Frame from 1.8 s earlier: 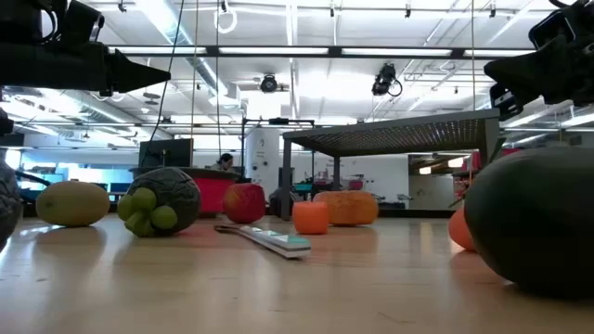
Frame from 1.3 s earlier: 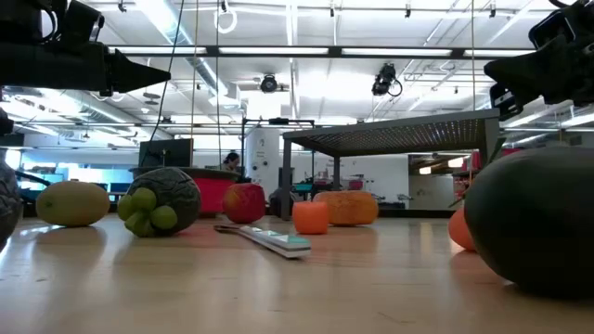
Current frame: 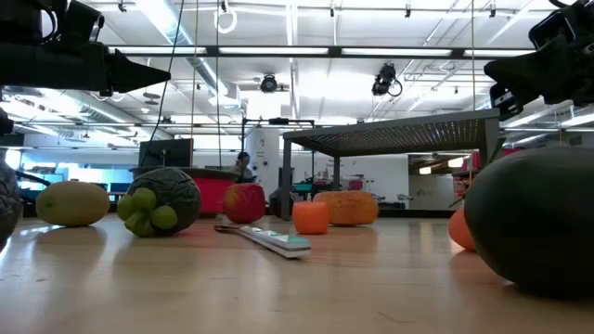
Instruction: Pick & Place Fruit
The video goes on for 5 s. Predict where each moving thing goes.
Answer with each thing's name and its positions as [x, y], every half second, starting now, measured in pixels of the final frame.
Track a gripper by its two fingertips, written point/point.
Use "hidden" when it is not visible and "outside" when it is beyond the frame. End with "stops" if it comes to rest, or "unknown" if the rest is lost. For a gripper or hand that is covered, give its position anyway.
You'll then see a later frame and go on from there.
robot's left gripper: [170, 77]/[170, 77] [170, 77]/[170, 77] [170, 77]/[170, 77] [170, 72]/[170, 71] [169, 55]/[168, 53] [172, 54]/[172, 52] [189, 100]/[190, 100] [152, 132]/[146, 133] [170, 145]/[165, 145] [162, 174]/[153, 175] [163, 182]/[158, 185]
robot's right gripper: [487, 69]/[487, 69] [487, 69]/[487, 69] [487, 69]/[487, 69] [487, 69]/[487, 69] [488, 42]/[488, 42] [470, 48]/[470, 48] [469, 48]/[468, 49] [468, 60]/[467, 61] [467, 74]/[466, 75] [467, 78]/[466, 79] [467, 79]/[466, 80]

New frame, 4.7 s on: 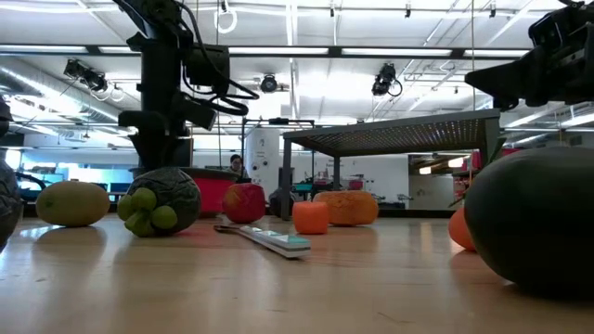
pink collapsible bowl with black rim: [185, 192] [180, 190] [187, 172] [237, 100] [299, 55] [324, 47] [334, 52] [345, 69] [352, 83] [347, 92] [352, 96]
robot's left gripper: [165, 180]/[157, 182] [167, 183]/[164, 184] [172, 164]/[171, 164] [230, 85]/[230, 86] [287, 47]/[286, 48] [308, 44]/[307, 45] [306, 50]/[305, 50] [321, 82]/[319, 84] [317, 90]/[315, 91] [315, 93]/[313, 95] [316, 100]/[312, 104]

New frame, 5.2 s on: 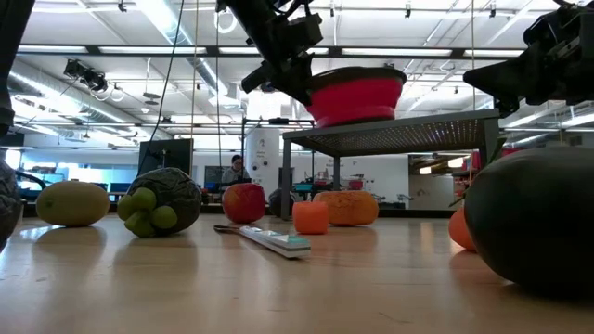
red apple: [244, 203] [244, 203] [244, 203] [244, 203] [244, 203] [244, 203] [244, 203] [242, 203] [238, 203] [238, 203] [264, 146]
robot's left gripper: [315, 99]/[310, 105] [317, 94]/[308, 105] [306, 69]/[299, 81] [272, 69]/[272, 69] [276, 106]/[278, 105] [261, 134]/[264, 131] [248, 156]/[258, 154] [241, 185]/[254, 184] [240, 204]/[254, 208] [235, 209]/[242, 213] [245, 142]/[253, 145]
robot's right gripper: [464, 77]/[463, 79] [464, 80]/[463, 81] [464, 82]/[463, 83] [466, 69]/[465, 70] [459, 68]/[458, 69] [443, 61]/[443, 62] [417, 54]/[417, 55] [416, 47]/[414, 50] [416, 49]/[414, 52] [416, 52]/[414, 54] [416, 56]/[415, 58]

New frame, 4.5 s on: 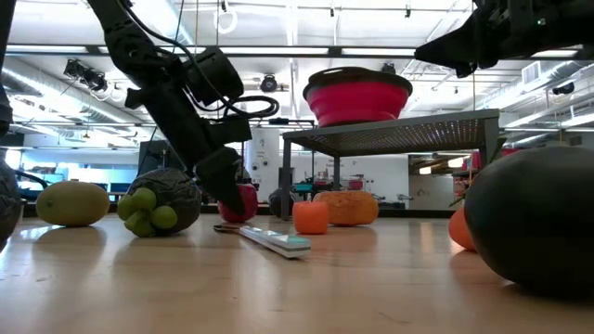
red apple: [238, 203] [264, 146] [291, 89] [313, 45] [318, 54] hidden hidden hidden hidden hidden hidden
robot's left gripper: [235, 209]/[242, 213] [245, 142]/[253, 145] [290, 39]/[301, 30] [315, 57]/[329, 51] [319, 66]/[334, 58] [307, 48]/[325, 40] [305, 51]/[314, 32] [275, 92]/[283, 76] [259, 101]/[267, 90] [263, 99]/[271, 92] [262, 103]/[270, 98]
robot's right gripper: [416, 52]/[414, 54] [416, 56]/[415, 58] [415, 56]/[414, 58] [415, 55]/[414, 57] [415, 52]/[414, 55] [415, 52]/[414, 55] [419, 43]/[416, 48] [428, 33]/[422, 44] [473, 106]/[468, 117] [528, 164]/[521, 177] [568, 179]/[558, 186]

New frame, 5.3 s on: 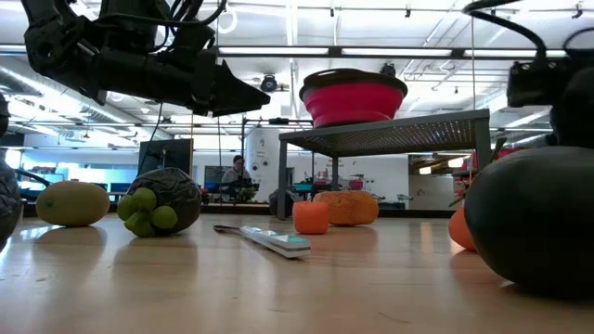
small orange-red fruit: hidden hidden hidden hidden [441, 75] [403, 51] [361, 31] hidden hidden hidden hidden
robot's left gripper: [262, 105]/[270, 99] [262, 106]/[270, 101] [263, 108]/[271, 104] [263, 113]/[270, 109] [262, 115]/[270, 110] [262, 117]/[270, 112] [259, 129]/[267, 120] stops
robot's right gripper: [543, 200]/[540, 204] [511, 205]/[512, 205] [494, 221]/[499, 218] [485, 231]/[492, 229] [468, 163]/[468, 166] [375, 40]/[381, 43] [348, 52]/[355, 52] [353, 43]/[366, 48] [504, 49]/[492, 80] outside outside

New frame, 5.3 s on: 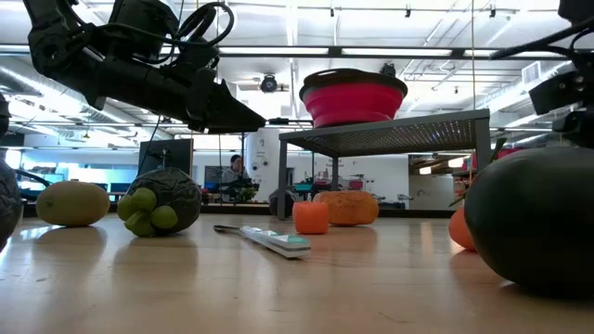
dark red fruit: hidden hidden hidden hidden hidden [388, 10] [369, 36] hidden hidden hidden hidden
robot's left gripper: [258, 128]/[266, 123] [267, 119]/[270, 111] stops
robot's right gripper: outside outside outside outside [544, 132]/[517, 156] [377, 2]/[384, 13] [349, 31]/[360, 40] [339, 52]/[353, 62] [337, 46]/[350, 58] [328, 28]/[337, 43] [352, 54]/[353, 77]

